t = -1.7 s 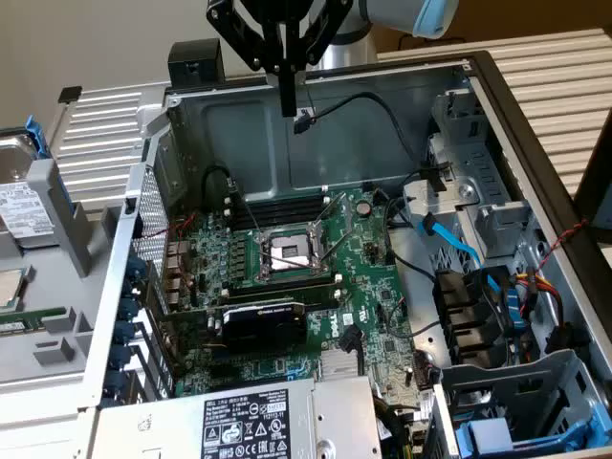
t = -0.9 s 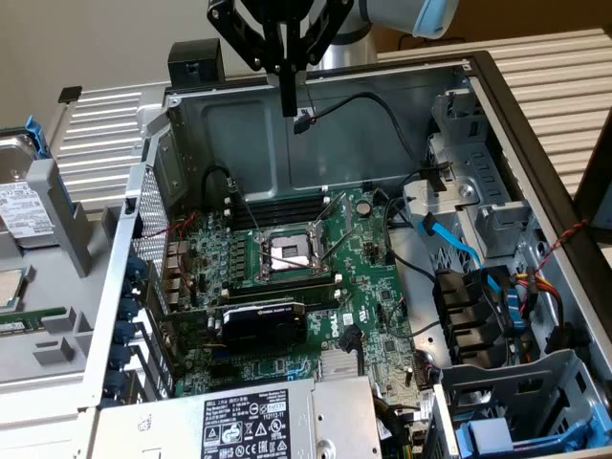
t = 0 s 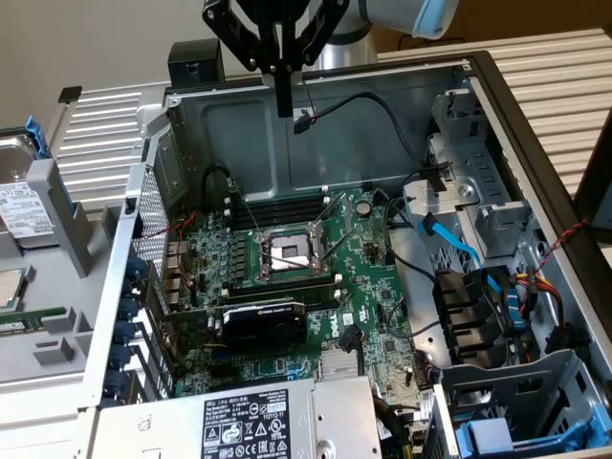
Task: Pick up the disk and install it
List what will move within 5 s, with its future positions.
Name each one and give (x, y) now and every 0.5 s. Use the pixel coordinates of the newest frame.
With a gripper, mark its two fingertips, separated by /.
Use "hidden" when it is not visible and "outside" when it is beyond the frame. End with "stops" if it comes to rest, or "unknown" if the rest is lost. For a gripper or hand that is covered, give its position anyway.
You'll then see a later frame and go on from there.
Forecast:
black robot gripper: (282, 117)/(289, 116) (258, 119)/(265, 119) (239, 118)/(247, 117) (227, 110)/(235, 110) (214, 104)/(222, 103) (194, 103)/(201, 102) (174, 102)/(181, 101) (155, 101)/(163, 100) (139, 101)/(146, 100) (122, 100)/(130, 100) (115, 94)/(123, 93)

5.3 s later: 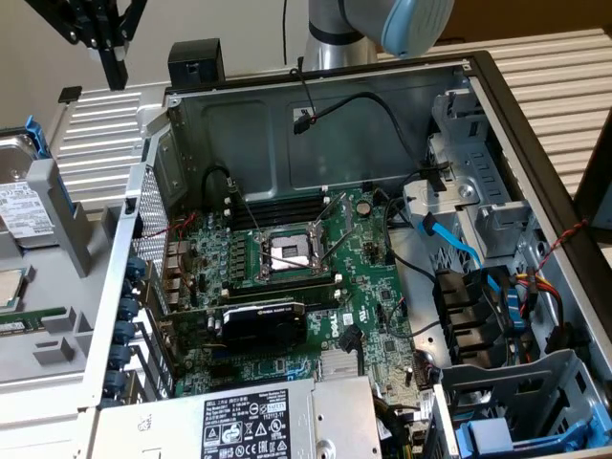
black robot gripper: (113, 89)/(121, 89) (109, 87)/(116, 87) (101, 86)/(109, 86) (88, 87)/(96, 87) (77, 87)/(84, 86) (65, 86)/(73, 85) (52, 84)/(59, 83) (35, 86)/(43, 85) (21, 87)/(29, 87) outside outside

